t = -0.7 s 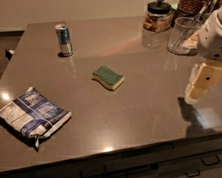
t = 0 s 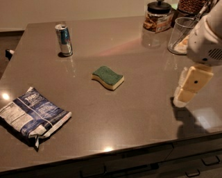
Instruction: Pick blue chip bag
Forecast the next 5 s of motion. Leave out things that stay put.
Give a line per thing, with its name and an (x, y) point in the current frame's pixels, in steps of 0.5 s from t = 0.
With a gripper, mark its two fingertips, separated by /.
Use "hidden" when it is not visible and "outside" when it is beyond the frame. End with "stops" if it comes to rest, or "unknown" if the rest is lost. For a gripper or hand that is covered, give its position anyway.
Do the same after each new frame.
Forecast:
blue chip bag: (35, 116) (35, 116) (35, 116) (35, 116) (35, 116) (34, 115) (31, 114) (25, 115) (31, 105) (40, 90) (45, 78)
robot gripper: (179, 105)/(175, 49) (144, 117)/(145, 59) (109, 129)/(115, 68) (72, 139)/(84, 83) (52, 148)/(63, 96) (40, 153)/(51, 104) (34, 152)/(45, 108) (29, 133)/(34, 117) (35, 117)/(37, 111) (44, 102)/(46, 97) (51, 89)/(52, 85)

